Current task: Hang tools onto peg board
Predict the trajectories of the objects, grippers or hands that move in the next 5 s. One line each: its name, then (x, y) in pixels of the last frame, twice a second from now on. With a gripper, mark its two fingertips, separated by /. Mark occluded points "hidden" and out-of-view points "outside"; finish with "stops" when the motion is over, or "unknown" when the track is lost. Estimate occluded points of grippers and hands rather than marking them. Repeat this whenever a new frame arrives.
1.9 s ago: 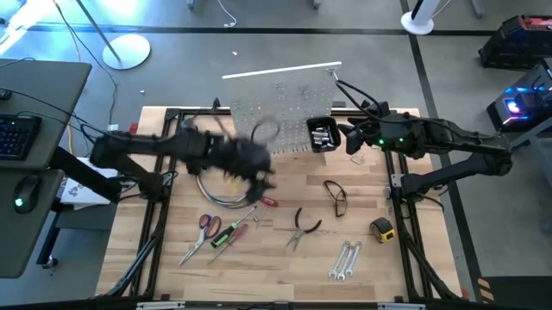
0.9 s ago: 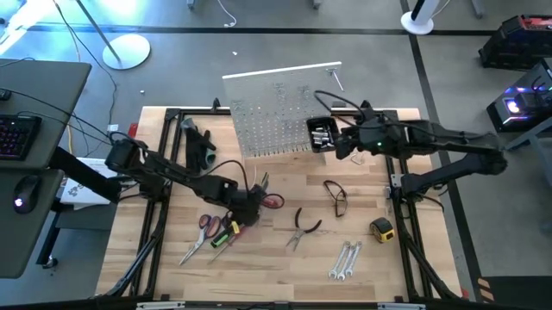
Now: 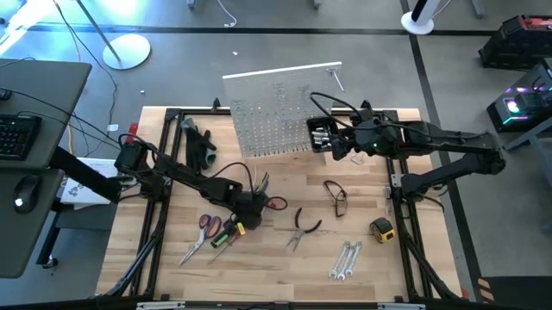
robot's left gripper: (258, 218)/(254, 223) (258, 216)/(256, 218) (259, 211)/(255, 217) (256, 215)/(255, 216) (292, 177)/(291, 179) (329, 132)/(330, 134) (326, 124)/(328, 133) (295, 142)/(296, 152) (266, 162)/(269, 168) stops
robot's right gripper: (328, 136)/(338, 131) (328, 136)/(338, 131) (328, 136)/(338, 132) (328, 136)/(338, 131) (337, 126)/(345, 121) (341, 122)/(349, 117) (340, 123)/(349, 118) (344, 139)/(350, 134) (364, 199)/(373, 193) (394, 208)/(394, 208) (365, 213)/(365, 213)

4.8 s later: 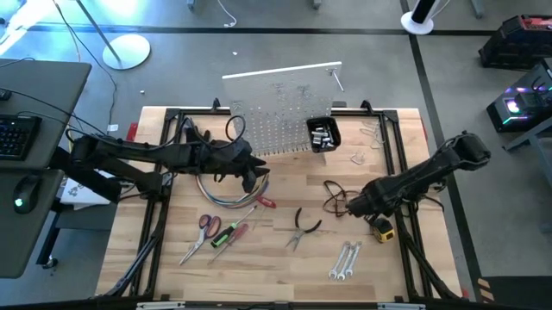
robot's right gripper: (389, 211)/(389, 211) (370, 220)/(370, 220) (378, 204)/(378, 204) (382, 199)/(382, 199) (386, 195)/(386, 195) (382, 186)/(382, 186) (387, 182)/(387, 182) (383, 190)/(383, 190) (383, 188)/(383, 188) (369, 189)/(369, 189) (386, 208)/(386, 208)

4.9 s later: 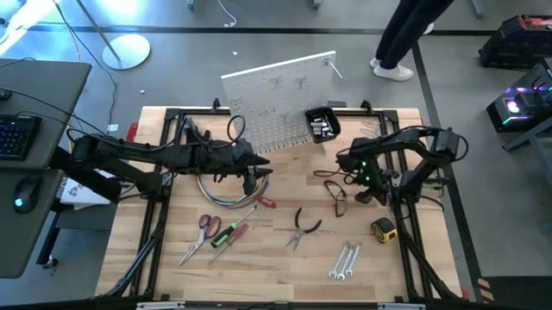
safety glasses: (337, 197) (337, 197) (337, 197) (337, 197) (337, 197) (337, 197) (337, 197) (338, 195) (337, 189) (332, 184) (332, 187)
robot's left gripper: (270, 162)/(272, 170) (270, 162)/(273, 170) (273, 157)/(276, 165) (273, 158)/(276, 166) (273, 157)/(276, 165) (271, 151)/(275, 159) stops
robot's right gripper: (386, 206)/(386, 206) (383, 212)/(383, 212) (382, 197)/(382, 197) (372, 199)/(372, 199) (379, 194)/(379, 194) (378, 205)/(378, 205) (396, 208)/(396, 208) (396, 204)/(396, 204) (370, 196)/(370, 196) (383, 186)/(383, 186) (387, 181)/(387, 181)

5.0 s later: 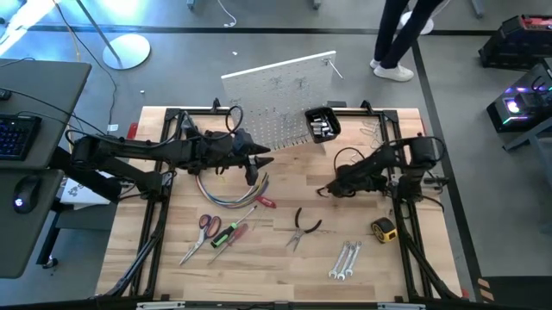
long chrome socket: hidden (380, 195) (374, 204) (363, 217) (355, 228) (349, 234) stops
safety glasses: (332, 187) (325, 197) (322, 201) stops
robot's left gripper: (270, 151)/(274, 159) (266, 155)/(270, 163) (267, 157)/(270, 166) (267, 157)/(270, 165) (268, 162)/(271, 169) stops
robot's right gripper: (387, 181)/(387, 181) (383, 184)/(383, 184) (368, 182)/(368, 182) (372, 202)/(372, 202) (393, 214)/(393, 214) (389, 213)/(389, 213) (383, 198)/(383, 198) (383, 197)/(383, 197) (392, 207)/(392, 207) (368, 202)/(368, 202) (345, 206)/(345, 206)

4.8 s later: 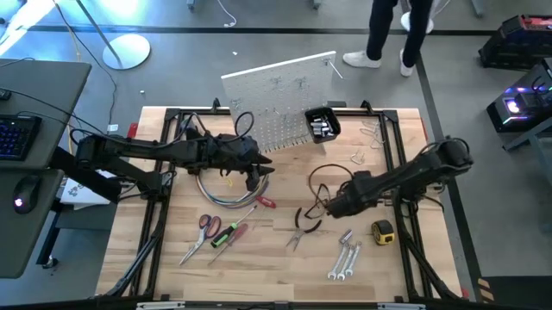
robot's left gripper: (271, 162)/(274, 170) (263, 177)/(265, 184) (261, 182)/(263, 190) (262, 182)/(264, 190) (261, 183)/(264, 191) (262, 182)/(264, 190) (264, 171)/(266, 178) (264, 171)/(267, 178) (264, 172)/(267, 179) stops
robot's right gripper: (366, 199)/(366, 199) (331, 212)/(334, 212) (331, 212)/(340, 216) (332, 212)/(341, 217) (332, 215)/(340, 219) (341, 220)/(343, 221) (338, 159)/(339, 159) (320, 123)/(321, 123) (320, 120)/(328, 119) (337, 196)/(346, 192) (341, 242)/(353, 244)

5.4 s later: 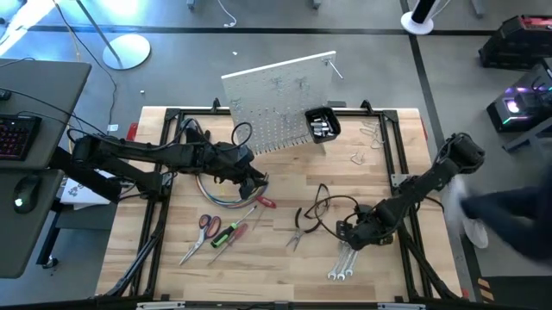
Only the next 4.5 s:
robot's left gripper: (264, 177)/(267, 183) (264, 177)/(267, 183) (264, 176)/(267, 183) (264, 176)/(267, 183) (270, 173)/(272, 180) (251, 138)/(249, 144) (236, 133)/(235, 139) (234, 134)/(235, 141) (214, 122)/(215, 122) (222, 111)/(222, 111)
robot's right gripper: (348, 239)/(361, 241) (342, 237)/(355, 240) (337, 234)/(349, 237) (347, 234)/(352, 234) (342, 176)/(346, 176) (324, 114)/(328, 114) (321, 115)/(332, 114) (333, 124)/(344, 120) (359, 99)/(359, 99) (339, 81)/(339, 81)

